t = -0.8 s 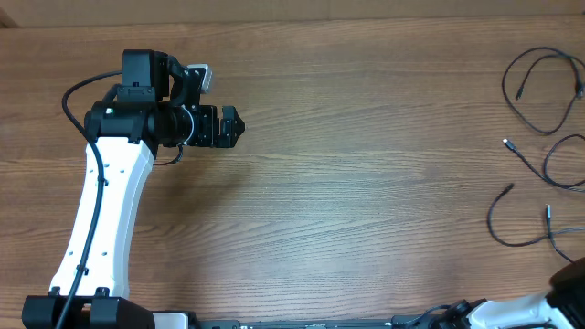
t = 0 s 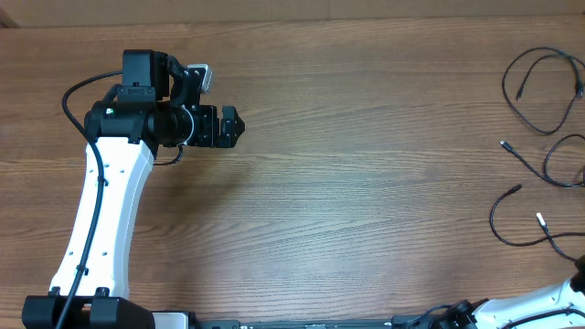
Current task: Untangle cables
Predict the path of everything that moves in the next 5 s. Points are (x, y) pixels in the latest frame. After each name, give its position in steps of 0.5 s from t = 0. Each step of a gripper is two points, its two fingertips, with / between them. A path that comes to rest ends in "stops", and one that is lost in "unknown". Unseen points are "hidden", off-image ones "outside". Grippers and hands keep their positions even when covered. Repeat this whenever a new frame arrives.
robot's left gripper: (201, 125)/(243, 126) (201, 125)/(243, 126) (201, 125)/(243, 126) (201, 125)/(243, 126) (201, 125)/(243, 126) (197, 126)/(240, 127) (183, 103)/(233, 114) (168, 120)/(225, 136) (162, 163)/(219, 176) (158, 179)/(211, 184) (158, 192)/(207, 192)
robot's right gripper: outside (559, 105)/(583, 142) (448, 99)/(490, 116) (398, 81)/(441, 90) stops

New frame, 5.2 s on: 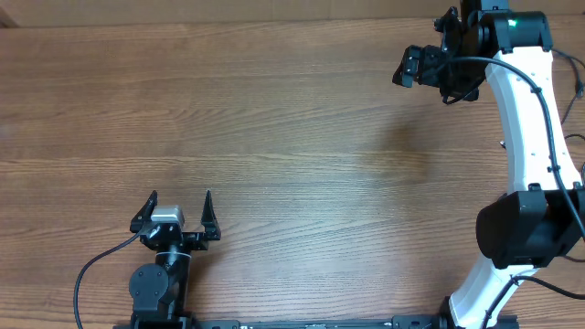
robot's right gripper: (398, 81)/(441, 91) (398, 81)/(441, 91) (398, 81)/(441, 91) (395, 72)/(437, 81) (391, 102)/(432, 103) (404, 134)/(449, 124) (408, 173)/(455, 162) (407, 189)/(453, 179) stops

